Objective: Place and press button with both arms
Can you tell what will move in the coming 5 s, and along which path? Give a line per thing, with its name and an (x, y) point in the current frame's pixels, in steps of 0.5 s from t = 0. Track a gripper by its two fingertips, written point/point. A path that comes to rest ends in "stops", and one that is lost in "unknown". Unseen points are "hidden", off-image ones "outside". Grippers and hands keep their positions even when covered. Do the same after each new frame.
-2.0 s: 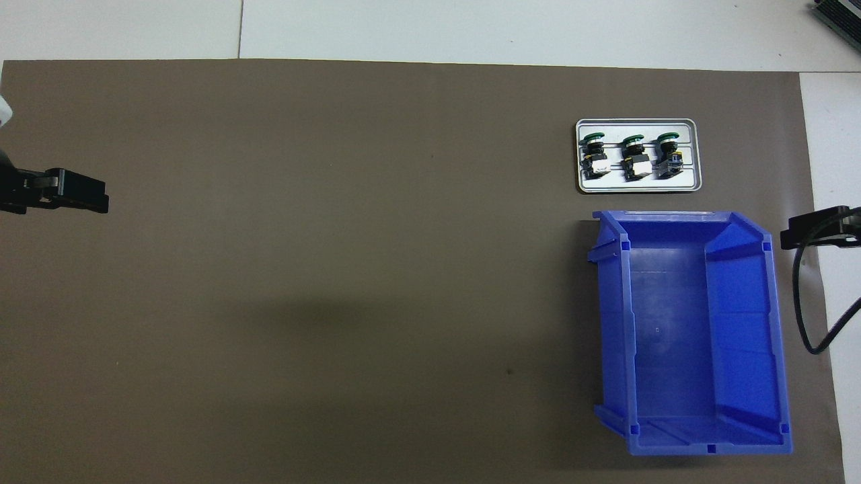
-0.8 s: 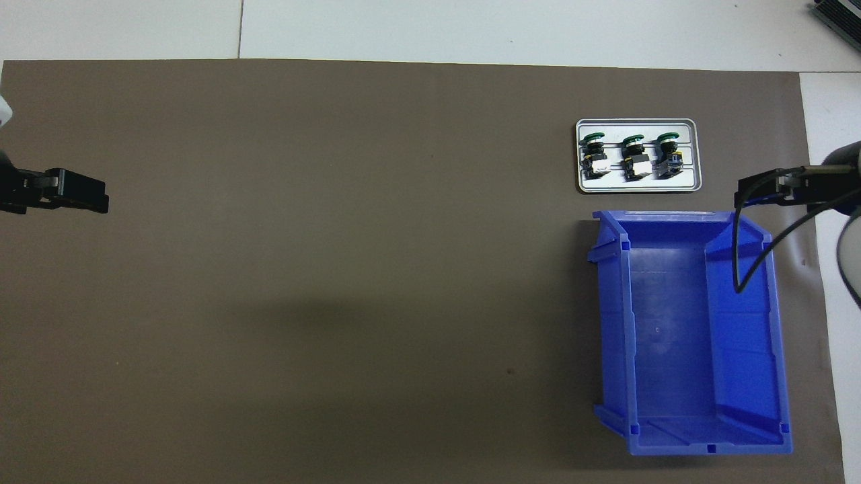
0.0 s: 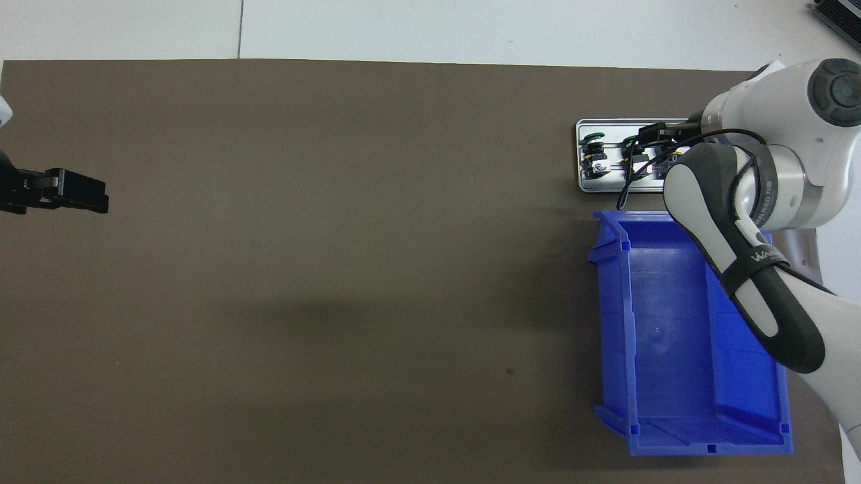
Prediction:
green-capped push button: (635, 157) (635, 157) (635, 157) (640, 154) (651, 144) (639, 132) (531, 159) hidden hidden hidden hidden
robot's left gripper: (98, 203)/(20, 204) (98, 203)/(20, 204) (98, 203)/(20, 204) (98, 203)/(20, 204) (98, 203)/(20, 204) (98, 203)/(20, 204) (98, 203)/(20, 204) (102, 203)/(23, 204) (104, 203)/(26, 203) (110, 201)/(32, 201) (153, 200)/(81, 196)
robot's right gripper: (689, 145)/(639, 143) (660, 154)/(618, 154) (654, 157)/(617, 158) (643, 162)/(623, 163) (660, 150)/(639, 147) (655, 137)/(638, 119) (536, 182)/(528, 158) (451, 231)/(447, 207) (386, 252)/(384, 229) (372, 257)/(370, 236) (379, 261)/(376, 237)

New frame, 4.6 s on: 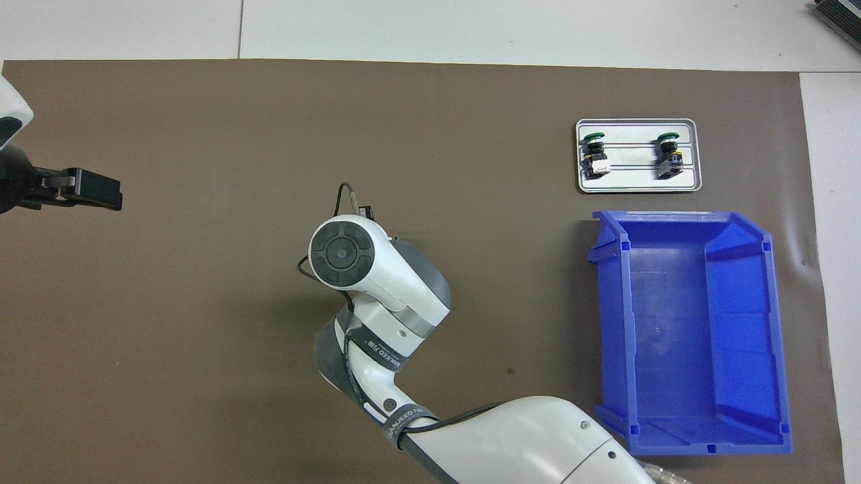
robot's left gripper: (114, 199)/(37, 199) (166, 198)/(96, 193) (197, 204)/(128, 195) (270, 209)/(210, 189) (342, 232)/(300, 191) (403, 254)/(371, 209) (412, 257)/(388, 212) (406, 266)/(390, 221) (407, 268)/(395, 222) (403, 272)/(393, 230) (403, 276)/(393, 235)
robot's right gripper: (375, 258)/(372, 238) (380, 263)/(376, 233) (408, 237)/(394, 187) (525, 210)/(497, 161) (662, 188)/(616, 145) (775, 210)/(710, 185) (828, 223)/(753, 212) (820, 231)/(745, 221) (842, 231)/(764, 224) (840, 235)/(763, 229) (832, 237)/(756, 231)

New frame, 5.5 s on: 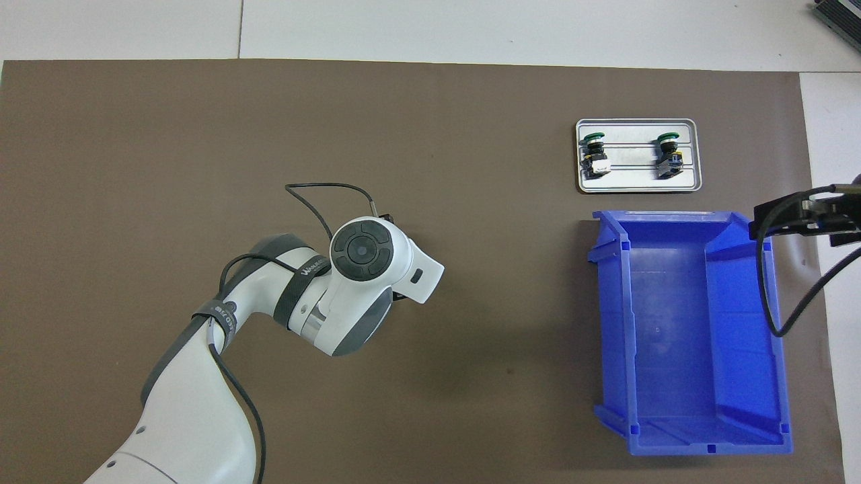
green-capped push button: hidden hidden hidden hidden hidden hidden hidden hidden (318, 243) (336, 253) (364, 258)
robot's left gripper: (403, 275)/(394, 238) (405, 275)/(396, 238) (405, 278)/(396, 244) (402, 271)/(397, 252) (399, 270)/(394, 251) (385, 241)/(376, 223) (350, 227)/(343, 209) (325, 242)/(319, 224) (334, 254)/(328, 237) (362, 263)/(357, 245) (390, 266)/(384, 248)

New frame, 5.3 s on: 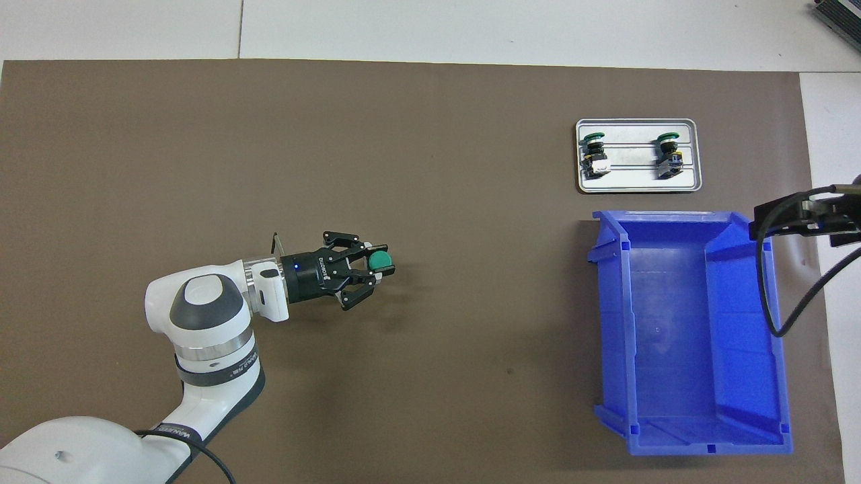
green-capped push button: (379, 261) (381, 265) (383, 274) (382, 276) (377, 276) (372, 273) (369, 270) (370, 273) stops
robot's left gripper: (391, 264)/(385, 246) (395, 272)/(388, 254) (395, 279)/(388, 261) (394, 279)/(387, 261) (390, 284)/(382, 262) (382, 278)/(373, 254) (382, 270)/(373, 246) (383, 230)/(371, 208) (398, 196)/(379, 178) (411, 201)/(385, 190) (405, 194)/(377, 186)

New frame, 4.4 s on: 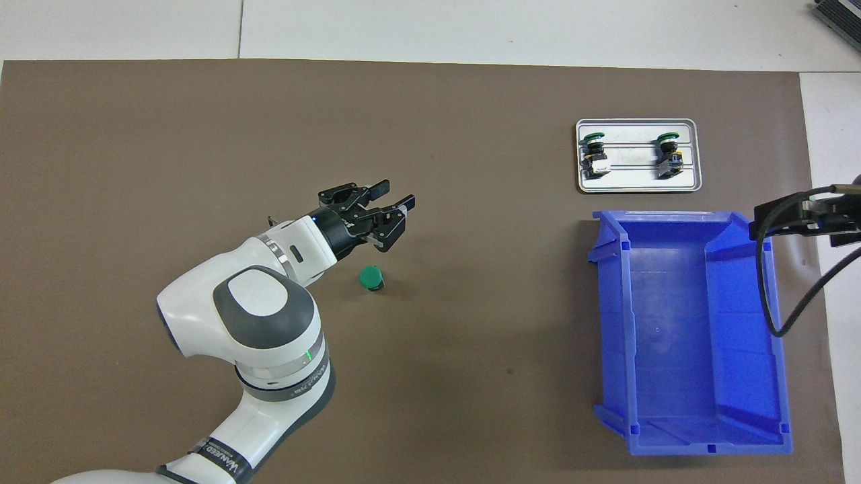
robot's left gripper: (413, 199)/(388, 186) (405, 197)/(378, 189) (395, 173)/(367, 166) (396, 172)/(364, 164) (373, 156)/(323, 138) (322, 133)/(274, 96) (264, 151)/(229, 97) (243, 200)/(224, 142) (238, 234)/(204, 190) (288, 228)/(229, 224) (360, 251)/(300, 255)

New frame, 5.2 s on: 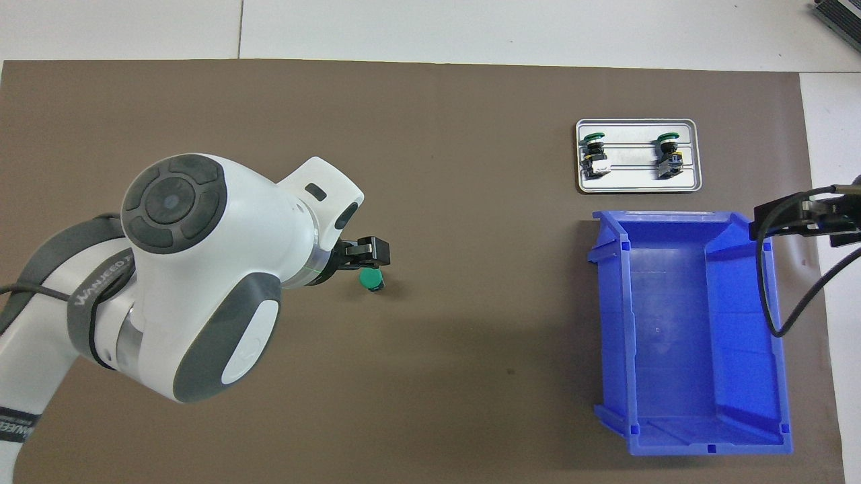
robot's left gripper: (372, 258)/(313, 265) (366, 269)/(327, 272) (386, 272)/(357, 274) (378, 269)/(364, 270) (370, 267)/(365, 268) (371, 271)/(366, 271) (372, 269)/(368, 269) (371, 262)/(361, 262) (341, 221)/(318, 222) (229, 181)/(169, 185) (160, 216)/(85, 221)
robot's right gripper: (831, 238)/(755, 232) (831, 238)/(755, 232) (831, 238)/(755, 232) (831, 238)/(755, 232) (831, 238)/(755, 232) (831, 238)/(755, 232) (831, 238)/(755, 232) (831, 238)/(755, 232) (831, 238)/(755, 232) (768, 231)/(694, 230) (562, 239)/(498, 238)

